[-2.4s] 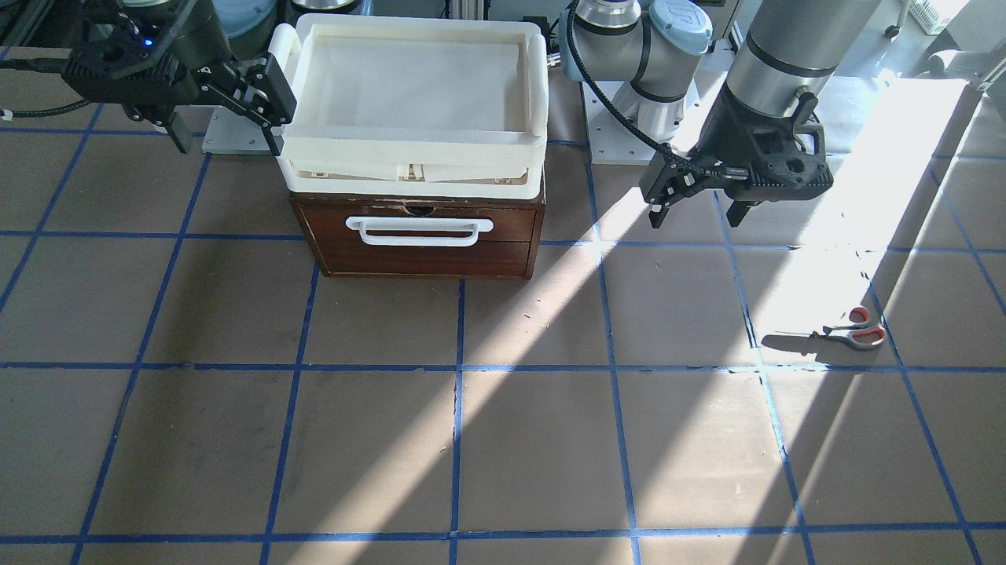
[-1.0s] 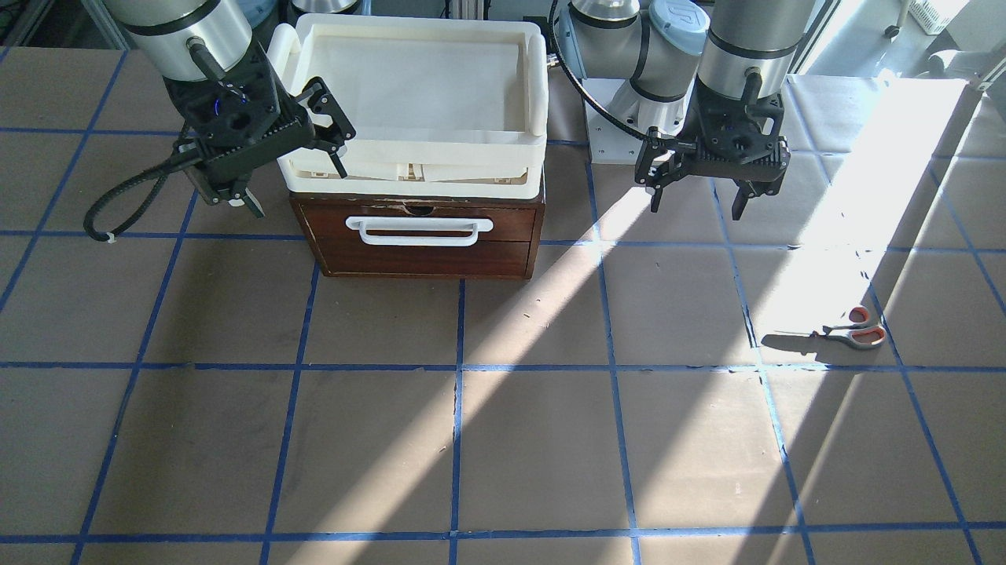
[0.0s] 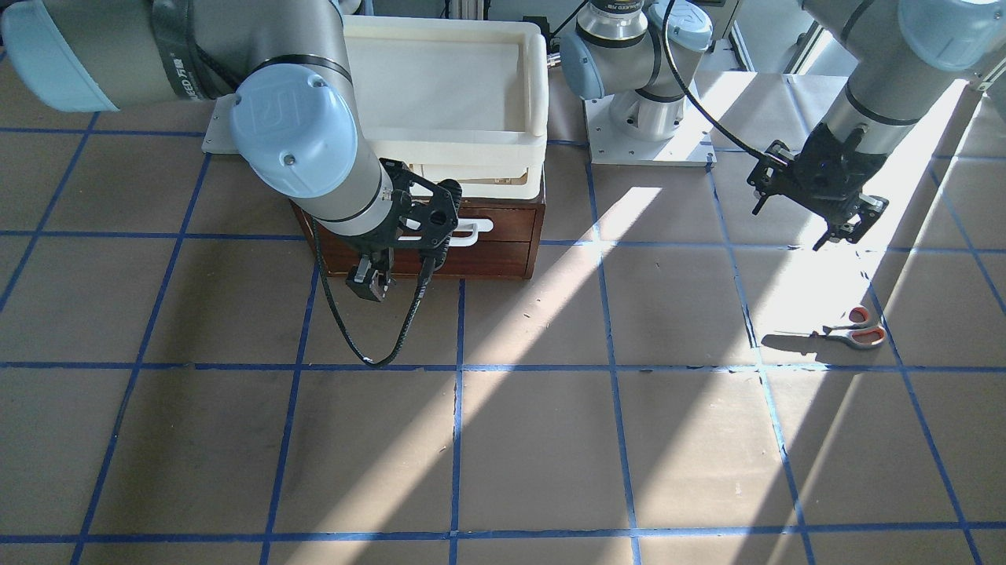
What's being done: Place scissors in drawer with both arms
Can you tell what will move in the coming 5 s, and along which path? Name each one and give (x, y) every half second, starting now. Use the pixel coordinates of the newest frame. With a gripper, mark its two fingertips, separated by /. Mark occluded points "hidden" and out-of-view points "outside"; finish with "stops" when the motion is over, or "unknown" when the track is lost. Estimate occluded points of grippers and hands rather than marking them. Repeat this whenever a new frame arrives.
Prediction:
orange-handled scissors: (838, 331) (838, 331) (838, 331) (838, 331) (838, 331) (838, 331) (838, 331) (838, 331) (838, 331) (840, 333) (860, 345)
wooden drawer with white handle: (418, 191) (418, 191) (418, 191) (418, 191) (418, 191) (418, 191) (418, 191) (418, 192) (418, 210) (418, 229) (417, 259)
robot's left gripper: (811, 247)/(756, 214) (844, 251)/(797, 211) (867, 272)/(829, 226) (876, 302)/(848, 253) (871, 327)/(850, 278) (852, 345)/(835, 298) (844, 354)/(828, 308) (836, 353)/(825, 314) (833, 350)/(824, 318) (829, 347)/(825, 330) (842, 354)/(839, 336)
robot's right gripper: (408, 213)/(389, 278) (416, 228)/(416, 291) (421, 236)/(426, 297) (419, 232)/(424, 292) (418, 225)/(423, 285) (419, 223)/(423, 282) (420, 226)/(424, 283) (422, 241)/(425, 280) (422, 257)/(424, 295) (422, 297)/(424, 337) (418, 334)/(420, 375)

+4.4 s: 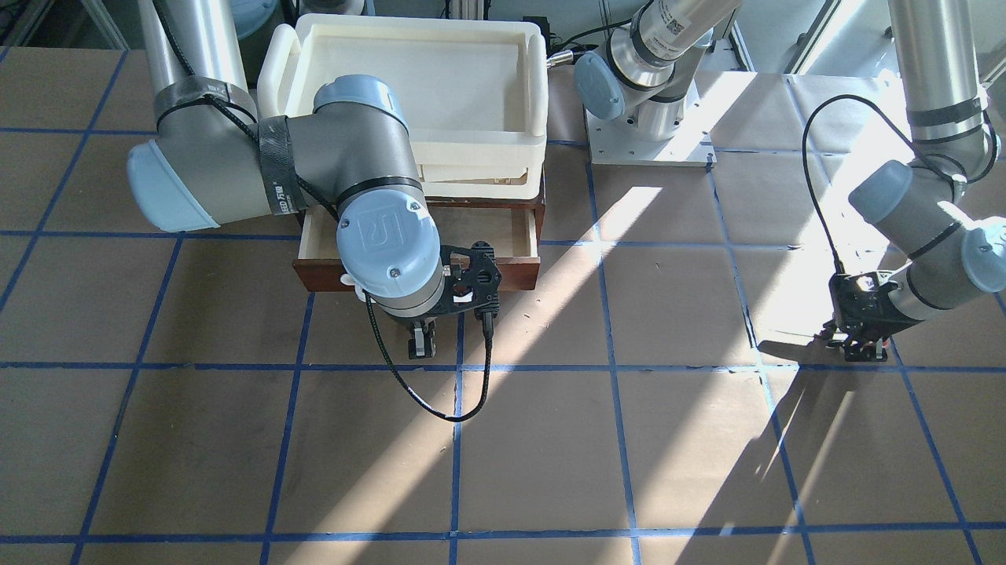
orange-handled scissors: (838, 331) (858, 344) (848, 341) (834, 337) (778, 328) (700, 316) (624, 302) (560, 279) (508, 262) (493, 266) (479, 270)
wooden drawer with white handle: (418, 226) (417, 256) (416, 266) (415, 274) stops
robot's left gripper: (829, 346)/(825, 329) (839, 353)/(835, 335) (866, 354)/(862, 334) (834, 351)/(830, 330) (766, 347)/(762, 325) (698, 337)/(693, 315) (609, 316)/(605, 295) (542, 292)/(541, 272) (488, 270)/(490, 251) (466, 262)/(471, 243) (462, 273)/(468, 253)
robot's right gripper: (423, 292)/(425, 331) (418, 332)/(420, 372) (419, 351)/(420, 392) (417, 364)/(419, 406) (410, 345)/(411, 411) (370, 300)/(361, 372) (308, 196)/(266, 261) (310, 138)/(234, 171) (318, 116)/(239, 124) (318, 116)/(238, 120) (307, 117)/(225, 119)

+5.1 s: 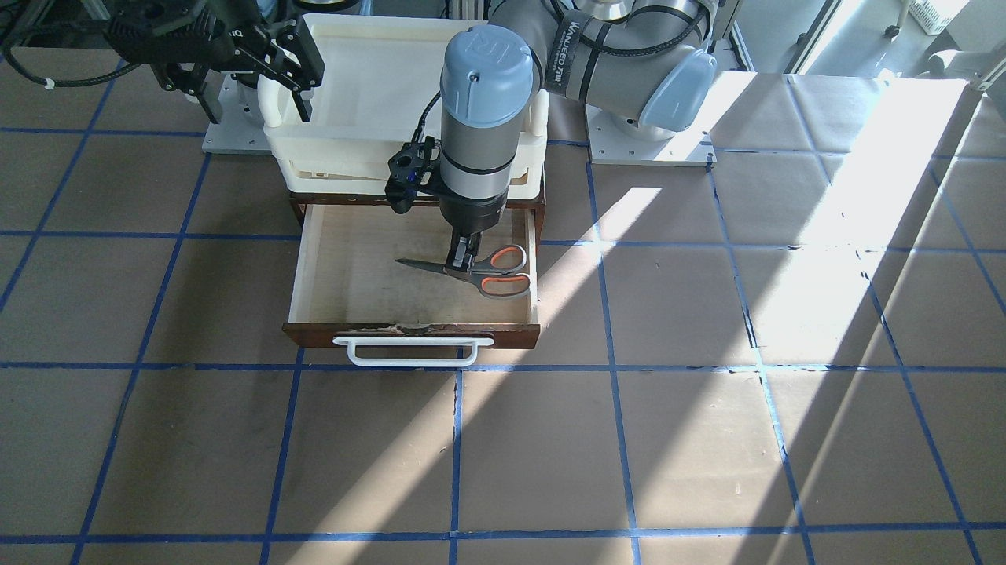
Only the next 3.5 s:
robot's left gripper: (462, 274)/(468, 253) (460, 273)/(468, 240) (482, 265)/(472, 231) (570, 270)/(532, 242) (658, 250)/(581, 229) (725, 221)/(645, 217) (749, 220)/(673, 219) (743, 207)/(668, 205)
robot's right gripper: (307, 117)/(225, 117) (305, 119)/(223, 114) (296, 121)/(215, 113) (297, 120)/(216, 112) (299, 120)/(218, 112) (299, 121)/(218, 113) (296, 124)/(215, 116) (281, 136)/(198, 127)

